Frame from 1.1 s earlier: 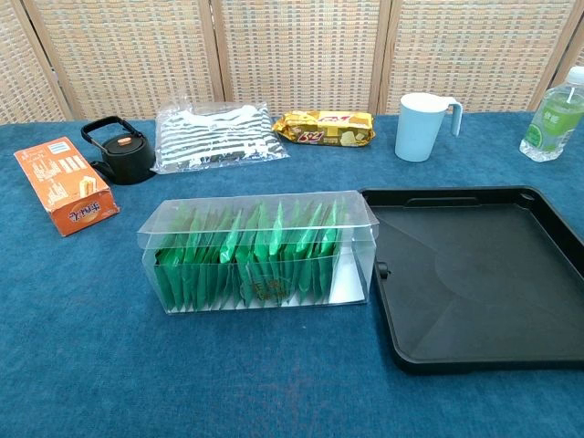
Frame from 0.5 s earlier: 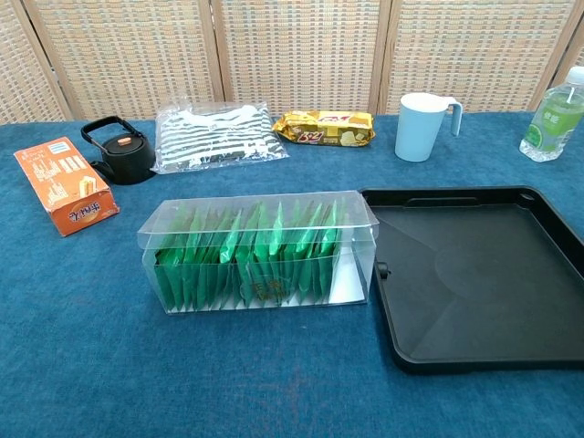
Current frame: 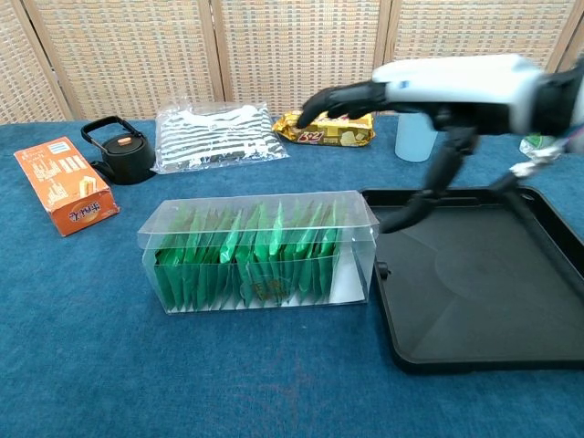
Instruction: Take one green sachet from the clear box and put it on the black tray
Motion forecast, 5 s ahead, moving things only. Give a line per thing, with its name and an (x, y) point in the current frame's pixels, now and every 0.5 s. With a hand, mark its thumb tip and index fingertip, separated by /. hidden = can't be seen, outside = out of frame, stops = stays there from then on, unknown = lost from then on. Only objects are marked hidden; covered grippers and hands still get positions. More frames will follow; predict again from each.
clear plastic box with hinged lid: (259, 253) (259, 253) (259, 249) (258, 233) (260, 218) (264, 219) (267, 228) (267, 233) stops
right robot hand: (381, 228)/(299, 125) (308, 262)/(238, 179) (296, 235)/(248, 172) (283, 163)/(260, 129) (313, 148)/(301, 122) (317, 137)/(313, 139) (330, 137)/(317, 104) (321, 165)/(298, 110) (307, 210)/(270, 168) (318, 234)/(278, 199) (319, 248)/(283, 216)

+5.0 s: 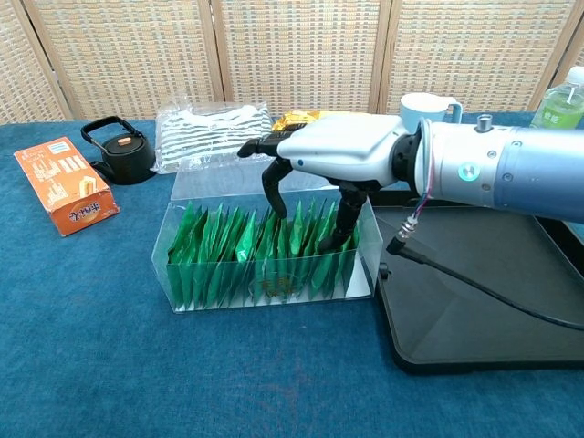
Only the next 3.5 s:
small bunch of green sachets: (308, 246) (308, 246) (308, 246) (308, 245) (305, 233) (314, 179) (375, 124) (464, 169)
right robot hand: (319, 248)/(283, 216) (311, 243)/(288, 223) (313, 245)/(295, 230) (308, 241)/(299, 229) (303, 228)/(296, 216) (312, 172)/(304, 157) (386, 116)/(377, 100) (484, 163)/(478, 153)

